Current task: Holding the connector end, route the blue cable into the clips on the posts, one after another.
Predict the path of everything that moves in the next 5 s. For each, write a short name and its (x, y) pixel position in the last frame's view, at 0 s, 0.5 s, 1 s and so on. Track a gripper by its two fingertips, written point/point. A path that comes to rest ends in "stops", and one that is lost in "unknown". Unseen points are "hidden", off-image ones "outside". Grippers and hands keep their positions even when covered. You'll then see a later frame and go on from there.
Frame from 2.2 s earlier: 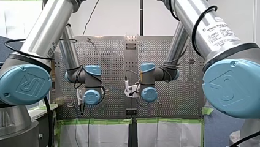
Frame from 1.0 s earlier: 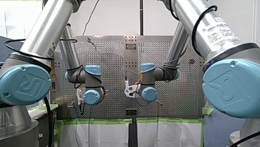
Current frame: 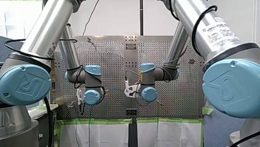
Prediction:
blue cable: (97, 105) (97, 105) (97, 105) (97, 105) (97, 105) (96, 106) (96, 106) (95, 108) (93, 105) (90, 100) (89, 93)
left gripper: (101, 90)/(101, 93) (101, 90)/(101, 93) (101, 90)/(101, 93) (101, 90)/(101, 93) (101, 91)/(101, 94) (101, 92)/(101, 94) (101, 92)/(101, 94) (101, 92)/(101, 94) (100, 86)/(100, 89) (98, 79)/(98, 82) (98, 67)/(98, 70)
right gripper: (139, 91)/(139, 93) (139, 91)/(139, 93) (139, 91)/(139, 93) (139, 91)/(139, 93) (139, 91)/(139, 93) (139, 91)/(139, 93) (139, 95)/(139, 96) (141, 102)/(141, 104) (139, 93)/(139, 95) (137, 81)/(137, 82) (134, 67)/(134, 69)

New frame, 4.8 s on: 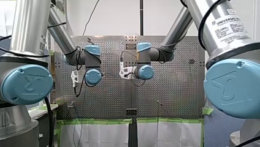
blue cable: (90, 97) (89, 88) (89, 83) (84, 81) (81, 79) (81, 80) (79, 81) (77, 81) stops
left gripper: (98, 73)/(98, 76) (99, 58)/(99, 61) (97, 43)/(97, 46) (95, 41)/(95, 43) (92, 39)/(92, 42) (88, 40)/(88, 42) (87, 39)/(87, 42) (86, 39)/(86, 41) (85, 39)/(85, 41) (84, 40)/(84, 42) (82, 41)/(82, 44)
right gripper: (135, 72)/(135, 74) (132, 60)/(132, 61) (128, 52)/(128, 53) (125, 46)/(125, 48) (122, 41)/(122, 43) (119, 40)/(119, 42) (117, 40)/(117, 42) (115, 40)/(115, 42) (114, 40)/(114, 41) (115, 40)/(115, 41) (117, 40)/(117, 42)

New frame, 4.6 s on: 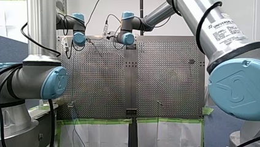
blue cable: (76, 81) (75, 81) (73, 81) (72, 81) (71, 81) (71, 81) (72, 82) (74, 82) (78, 83) (82, 83) (82, 83)
left gripper: (84, 40)/(84, 43) (82, 41)/(82, 44) (80, 43)/(80, 45) (80, 44)/(80, 47) (81, 46)/(81, 48) (81, 46)/(81, 49) (82, 47)/(82, 50) (83, 49)/(83, 51) (85, 49)/(85, 51) (87, 47)/(87, 50) (88, 44)/(88, 47)
right gripper: (115, 40)/(115, 41) (118, 40)/(118, 42) (120, 41)/(120, 42) (124, 42)/(124, 43) stops

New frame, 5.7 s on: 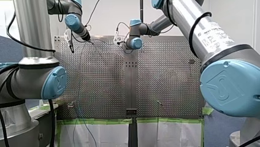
left gripper: (89, 40)/(89, 43) (89, 40)/(89, 43) (89, 40)/(89, 43) (88, 40)/(88, 43) (92, 41)/(92, 44) (95, 42)/(95, 45) (97, 41)/(97, 44) (99, 40)/(99, 43) stops

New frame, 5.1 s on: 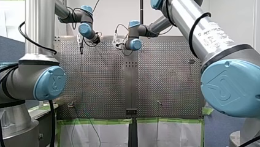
blue cable: (84, 83) (83, 82) (83, 79) (84, 77) (85, 74) (85, 72) stops
left gripper: (100, 41)/(100, 43) (104, 50)/(104, 52) (108, 61)/(108, 63) (110, 67)/(110, 69) (113, 73)/(113, 76) (116, 80)/(116, 82) (118, 85)/(118, 87) (123, 90)/(123, 92) (129, 96)/(129, 98) (132, 101)/(132, 104) (134, 107)/(134, 109)
right gripper: (123, 46)/(123, 48) (125, 53)/(125, 55) (127, 62)/(127, 64) (129, 71)/(129, 73) (132, 78)/(132, 80) (135, 84)/(135, 86) (139, 89)/(139, 91) (141, 92)/(141, 94) (145, 96)/(145, 97) (148, 99)/(148, 101) (150, 103)/(150, 104)

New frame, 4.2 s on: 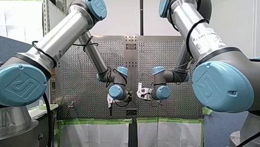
blue cable: (87, 71) (86, 72) (86, 73) (86, 74) (88, 74) (90, 74) (91, 74) (93, 74) stops
left gripper: (130, 98)/(130, 100) (132, 103)/(132, 106) (134, 109)/(134, 111) (138, 111)/(138, 114) (143, 111)/(143, 113) (148, 110)/(148, 112) (152, 108)/(152, 111) (156, 107)/(156, 109) (156, 107)/(156, 109) (154, 107)/(154, 110) (154, 108)/(154, 110)
right gripper: (147, 97)/(147, 99) (149, 101)/(149, 102) (150, 104)/(150, 106) (152, 106)/(152, 108) (156, 108)/(156, 109) (164, 107)/(164, 109) (169, 108)/(169, 110) (175, 110)/(175, 111) (179, 110)/(179, 111) (180, 109)/(180, 110) (182, 108)/(182, 109)

